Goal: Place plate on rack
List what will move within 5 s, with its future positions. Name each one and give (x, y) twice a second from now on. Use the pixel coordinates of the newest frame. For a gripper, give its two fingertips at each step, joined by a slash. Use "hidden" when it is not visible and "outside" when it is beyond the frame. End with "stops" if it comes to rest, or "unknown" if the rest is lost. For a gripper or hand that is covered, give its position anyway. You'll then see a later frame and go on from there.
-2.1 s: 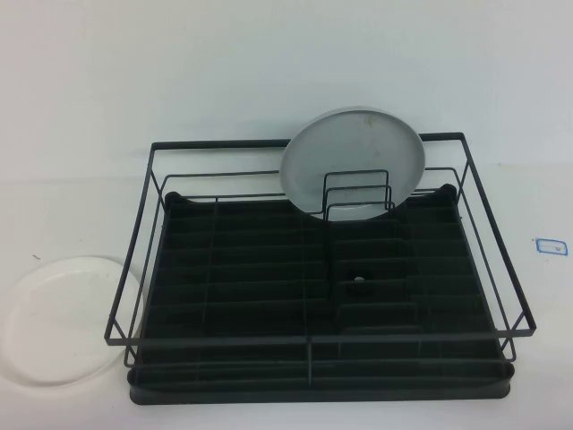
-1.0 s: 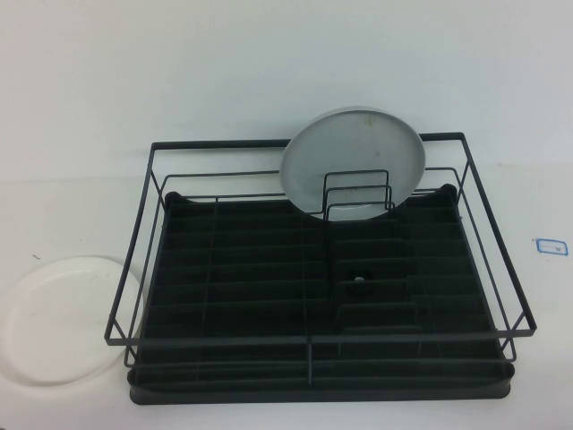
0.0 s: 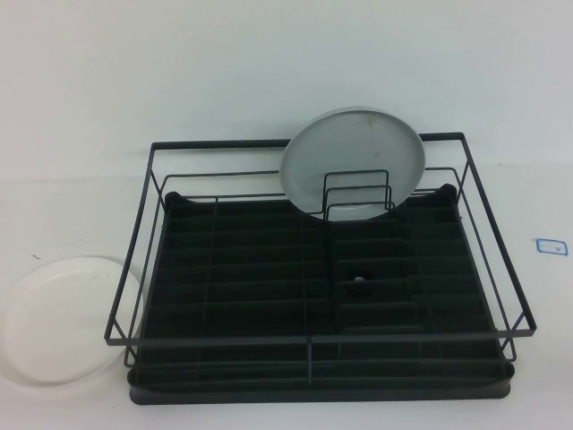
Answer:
white plate: (70, 320) (70, 320) (70, 320) (70, 320) (70, 320) (70, 320) (70, 320) (70, 320) (69, 319) (56, 297) (32, 231)
robot's left gripper: outside outside outside outside outside outside outside/(3, 284) outside/(12, 293) outside/(13, 306) outside outside

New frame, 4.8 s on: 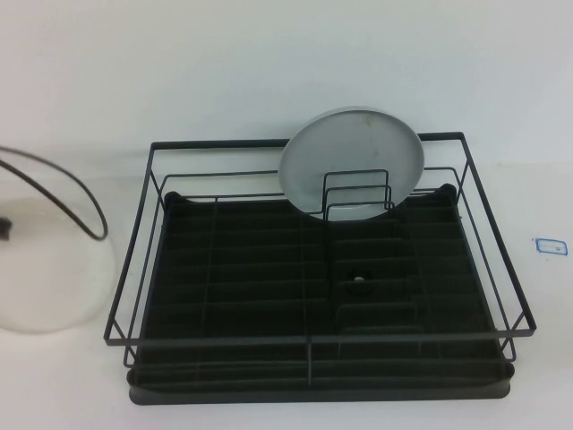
white plate: (40, 265) (46, 188) (154, 140) (301, 160) (344, 176) (352, 176) (348, 130) (410, 93) (427, 75) (392, 88) (381, 106)
robot's left gripper: outside outside (12, 62)/(12, 62) (201, 130)/(202, 130) (245, 140)/(246, 140) (253, 138)/(254, 138) (236, 102)/(254, 113) (84, 58)/(86, 59) outside outside outside
robot's right gripper: outside outside outside (521, 177)/(533, 175) (433, 155)/(451, 157) (429, 172)/(433, 173) (431, 98)/(435, 96) outside (470, 17)/(476, 7) (418, 29)/(422, 19) (401, 62)/(405, 53)

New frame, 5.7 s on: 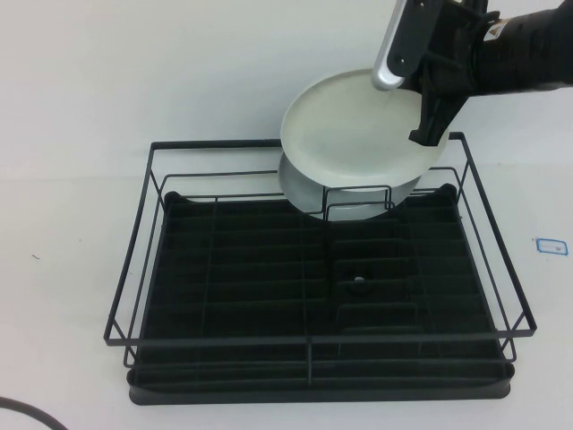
white plate: (365, 131) (361, 164) (359, 180) (357, 183) stops
robot's right gripper: (391, 83)/(394, 75) (382, 121)/(384, 113) (380, 138)/(382, 130) (375, 153)/(385, 121) (382, 98)/(397, 63) outside outside outside outside outside outside

